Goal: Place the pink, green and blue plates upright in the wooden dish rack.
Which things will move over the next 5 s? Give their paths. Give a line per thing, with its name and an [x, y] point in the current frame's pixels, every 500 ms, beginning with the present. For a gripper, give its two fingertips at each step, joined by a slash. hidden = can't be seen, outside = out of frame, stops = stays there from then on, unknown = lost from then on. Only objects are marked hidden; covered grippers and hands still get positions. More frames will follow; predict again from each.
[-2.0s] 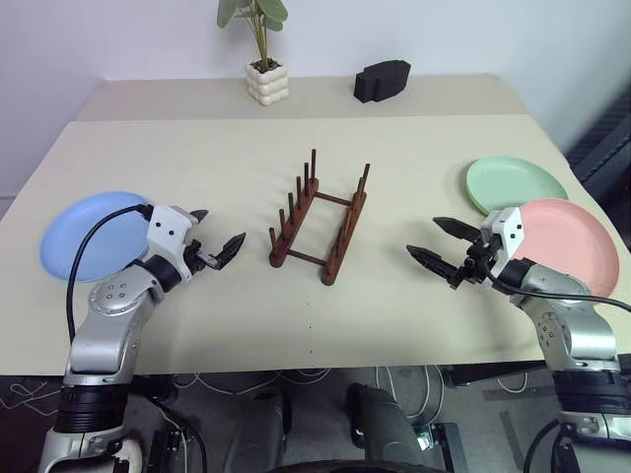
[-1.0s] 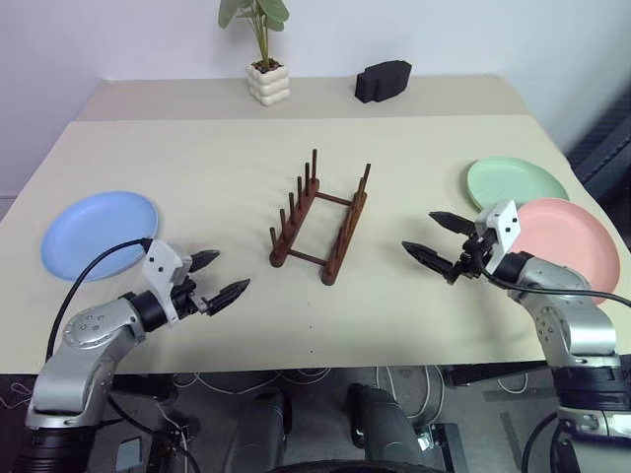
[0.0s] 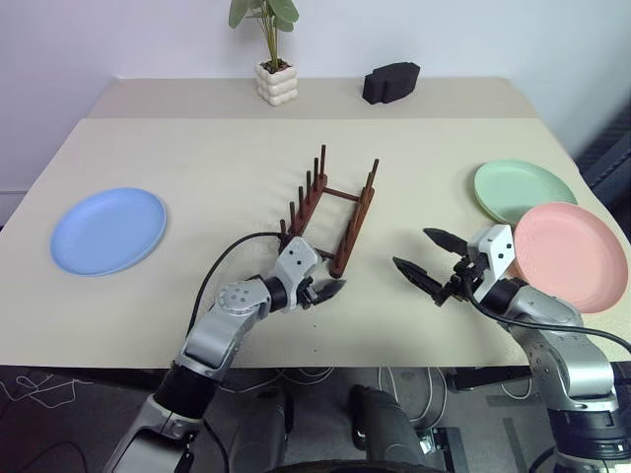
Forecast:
wooden dish rack: [327, 220] [338, 199] [338, 199] [338, 195] [334, 190] [331, 188] [350, 198] [375, 232] [372, 232] [372, 229] [372, 227]
left gripper: [324, 258]/[346, 281] [326, 265]/[329, 268] [325, 250]/[358, 272] [324, 242]/[357, 263] [320, 235]/[351, 254] [324, 233]/[341, 241] [331, 242]/[335, 247] [324, 256]/[329, 275] [308, 245]/[319, 277] [326, 258]/[333, 275] [344, 271]/[347, 274]
right gripper: [392, 257]/[423, 230] [389, 258]/[419, 230] [385, 259]/[416, 232] [385, 259]/[415, 231] [385, 258]/[415, 231] [385, 258]/[415, 231] [386, 272]/[416, 245] [391, 304]/[416, 273] [396, 299]/[419, 272] [412, 279]/[425, 264] [428, 258]/[431, 255]

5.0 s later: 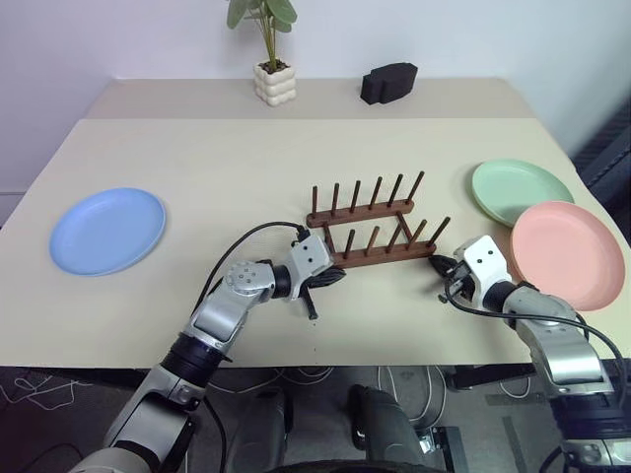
wooden dish rack: [372, 227] [364, 213] stops
pink plate: [570, 256] [570, 256] [570, 256] [570, 256] [572, 258] [560, 229] [465, 89] [438, 115] [433, 147] [429, 177] [425, 177]
green plate: [525, 194] [525, 194] [525, 194] [525, 194] [525, 194] [519, 194] [509, 197] stops
left gripper: [344, 271]/[347, 274] [325, 246]/[328, 249] [324, 258]/[327, 260] [348, 274]/[350, 276] [363, 283]/[364, 286] [365, 282]/[366, 285] [364, 275]/[365, 278] [352, 259]/[353, 262] stops
right gripper: [428, 258]/[431, 255] [418, 246]/[421, 243] [429, 251]/[432, 247] [466, 273]/[469, 270] [501, 278]/[524, 265] [518, 249]/[526, 241] [448, 137]/[470, 131] [440, 129]/[463, 129] [443, 129]/[462, 131] [448, 128]/[461, 131] [466, 164]/[476, 163]

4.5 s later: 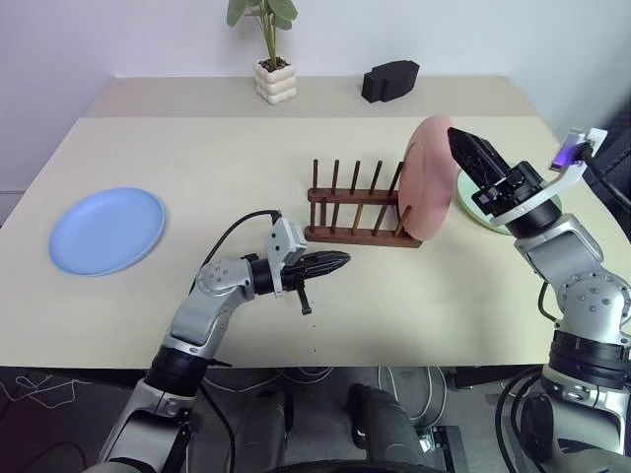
green plate: [509, 197] [506, 196] [503, 195] [512, 177] [468, 109] [424, 41] [397, 87] [388, 120] [380, 155] [373, 169] [372, 172]
left gripper: [350, 255]/[351, 258] [351, 256]/[352, 259] [352, 257]/[353, 260] [351, 258]/[352, 261] [352, 259]/[353, 262] [352, 259]/[353, 262] [339, 253]/[340, 256] [323, 246]/[324, 249] [310, 240]/[311, 243] [313, 240]/[314, 243] [250, 240]/[251, 243]
right gripper: [448, 128]/[461, 131] [466, 164]/[476, 163] [484, 199]/[491, 195] [488, 204]/[496, 198] [452, 132]/[479, 129] [417, 60]/[461, 59] [397, 94]/[431, 97] [387, 121]/[413, 124] [379, 143]/[397, 146] [371, 126]/[397, 125] [352, 136]/[382, 118]

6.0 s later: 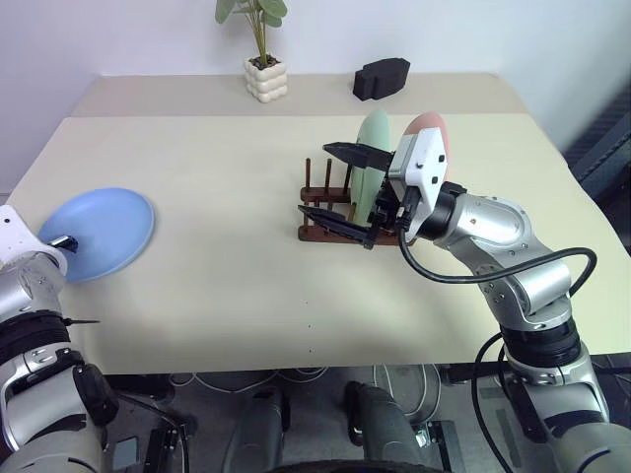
blue plate: [95, 235] [104, 216] [202, 116] [281, 91] [294, 92] [295, 104] [273, 61] [281, 82] [300, 110] [317, 140] [317, 155]
left gripper: [37, 242]/[41, 246] [47, 235]/[51, 237] [134, 110]/[140, 109] [206, 69]/[212, 68] [216, 67]/[222, 66] [195, 63]/[225, 59] [61, 88]/[107, 65] [168, 160]/[210, 167] [208, 188]/[246, 206] [216, 197]/[252, 217] [218, 199]/[255, 218]
right gripper: [298, 206]/[322, 147] [299, 209]/[322, 150] [300, 219]/[318, 163] [278, 207]/[288, 149] [286, 188]/[285, 167] [286, 183]/[283, 173] [254, 143]/[255, 134] [265, 109]/[287, 107] [288, 108]/[311, 110] [307, 117]/[327, 122] [302, 123]/[326, 129]

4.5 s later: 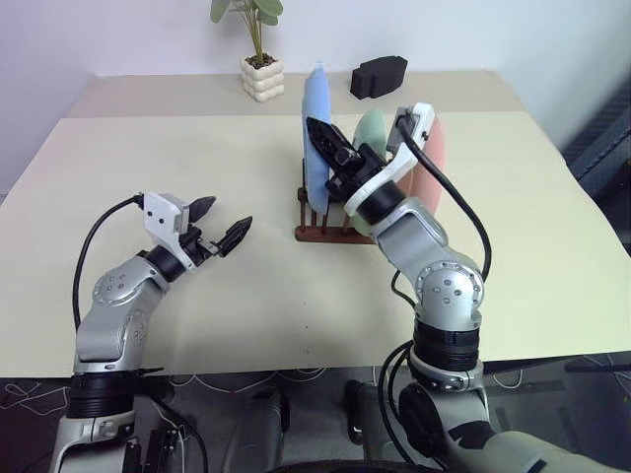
blue plate: [317, 140] [317, 155] [317, 168] [322, 163] [343, 174] [343, 174] [343, 174] [343, 174] [336, 173] [324, 171] [319, 170]
left gripper: [216, 197]/[252, 217] [218, 199]/[255, 218] [222, 202]/[257, 222] [227, 207]/[261, 228] [230, 209]/[264, 229] [239, 214]/[271, 235] [249, 225]/[278, 249] [259, 235]/[286, 262] [266, 241]/[291, 270] stops
right gripper: [307, 117]/[327, 122] [302, 123]/[326, 129] [289, 122]/[322, 125] [275, 113]/[314, 101] [285, 119]/[322, 105] [319, 137]/[346, 116] [334, 164]/[352, 149] [349, 190]/[357, 181] [353, 199]/[356, 193] [366, 186]/[368, 180] [392, 170]/[395, 164]

